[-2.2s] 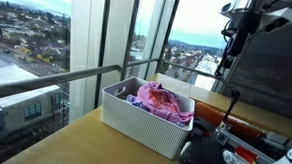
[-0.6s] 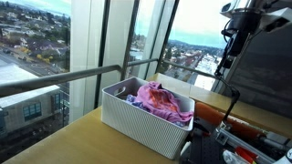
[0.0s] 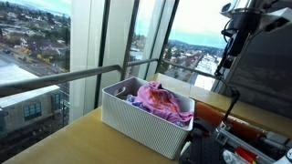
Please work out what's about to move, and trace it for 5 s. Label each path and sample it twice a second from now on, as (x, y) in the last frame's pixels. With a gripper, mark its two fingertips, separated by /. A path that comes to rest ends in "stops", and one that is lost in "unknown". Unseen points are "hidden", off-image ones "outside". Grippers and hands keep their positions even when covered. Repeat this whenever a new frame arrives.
pink shirt with orange print: (162, 102) (162, 102) (162, 102) (162, 102) (162, 102) (162, 102) (162, 102) (162, 102) (160, 102) (158, 103) (156, 105)
gripper: (228, 69)/(231, 70) (228, 69)/(231, 70) (228, 69)/(231, 70) (228, 69)/(231, 70) (228, 69)/(231, 70) (228, 69)/(230, 70) (205, 71)/(205, 74) (180, 83)/(178, 92) (167, 98)/(164, 108) (160, 107)/(156, 117) (158, 115)/(154, 124)

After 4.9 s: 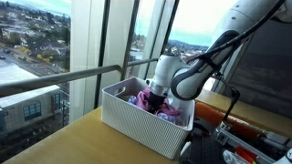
pink shirt with orange print: (156, 105) (156, 104) (157, 102) (155, 93) (154, 57) (129, 57) (96, 75) (67, 101) (52, 132) (55, 150) hidden
dark teal garment: hidden hidden hidden hidden (147, 75) hidden hidden hidden (114, 126) (113, 129) (114, 130)
purple checkered garment: (152, 114) (152, 113) (152, 112) (151, 110) (150, 107) (152, 111) (154, 114) stops
gripper: (158, 115)/(154, 125) (158, 116)/(155, 121) (158, 115)/(158, 115) (160, 94)/(160, 94) (165, 52)/(165, 52) outside (103, 3)/(103, 3) outside outside (27, 157)/outside (78, 113)/(55, 130)

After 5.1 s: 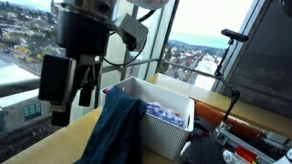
dark teal garment: (114, 130) (114, 130) (114, 130) (114, 130) (114, 130) (114, 130) (113, 130) (112, 130) (104, 135) (100, 146) hidden
purple checkered garment: (155, 115) (155, 115) (156, 115) (156, 118) (157, 120) (157, 120) (156, 113) (154, 103) (134, 80) (100, 54) (89, 77)
peach cloth: (167, 115) (167, 115) (167, 115) (168, 115) (169, 117) (169, 116) (169, 117) (169, 117) (155, 111) (136, 107) hidden
gripper: (97, 102)/(80, 115) (138, 94)/(135, 102) (156, 103)/(155, 113) (163, 112)/(163, 123) (161, 124)/(161, 136) (161, 128)/(160, 134) (161, 124)/(161, 124) (153, 103)/(153, 103) (140, 67)/(140, 67) outside outside

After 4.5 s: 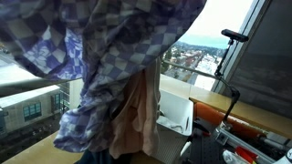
dark teal garment: (100, 146) hidden hidden hidden hidden hidden (77, 136) stops
purple checkered garment: (100, 52) (90, 76) (79, 99) (73, 122) (80, 139) (86, 148) (86, 152) stops
peach cloth: (136, 107) hidden hidden hidden hidden hidden hidden (78, 143) stops
gripper: outside outside (70, 72)/(70, 72) (75, 99)/(75, 99) (106, 127)/(106, 127) (114, 146)/(113, 147) (115, 141)/(110, 151) (120, 104)/(110, 115) (138, 92)/(131, 98) (155, 96)/(149, 104) (162, 108)/(157, 117)

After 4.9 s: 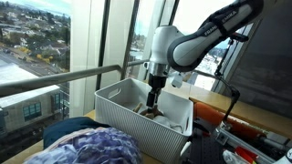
purple checkered garment: (87, 153) (87, 153) (87, 153) (87, 153) (87, 153) (87, 153) (87, 153) (87, 153) (88, 154) (93, 157) hidden
brown plush toy: (149, 113) (148, 115) (148, 116) (147, 117) (146, 115) (139, 101) (112, 65) (86, 29) (58, 19) (27, 80) hidden
white towel: (165, 125) (165, 126) (165, 126) (166, 127) (165, 126) (160, 117) (140, 100) (120, 83) (98, 83) (70, 131) hidden
gripper: (161, 104)/(156, 113) (163, 118)/(159, 128) (163, 124)/(158, 135) (161, 128)/(158, 133) (160, 128)/(159, 130) (157, 114)/(155, 116) (157, 90)/(156, 91) (149, 57)/(147, 57) (115, 50)/(112, 51) (87, 100)/(83, 104) (90, 162)/outside

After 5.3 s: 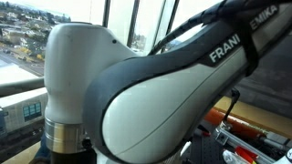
dark teal garment: (73, 138) (73, 138) (73, 138) (73, 138) (73, 138) (73, 138) (73, 138) (73, 138) (75, 137) (77, 136) (88, 128)
peach cloth: hidden hidden hidden (112, 149) (112, 149) (112, 149) (112, 149) (112, 149) hidden hidden (117, 139)
brown plush toy: hidden hidden (62, 160) (63, 158) (65, 156) (65, 156) (65, 156) (65, 156) (65, 156) (65, 156) (69, 151)
white towel: hidden hidden (98, 162) (97, 158) (97, 155) (97, 155) (97, 155) (97, 155) hidden hidden (100, 148)
white ribbed basket: (145, 120) (145, 120) (145, 120) (145, 120) (145, 120) (145, 120) (145, 120) (145, 120) (145, 121) (146, 121) (153, 121)
gripper: outside outside outside (104, 153)/outside (114, 138)/outside (121, 115)/(105, 138) (124, 110)/(111, 132) (125, 110)/(111, 132) (123, 115)/(110, 140) outside outside

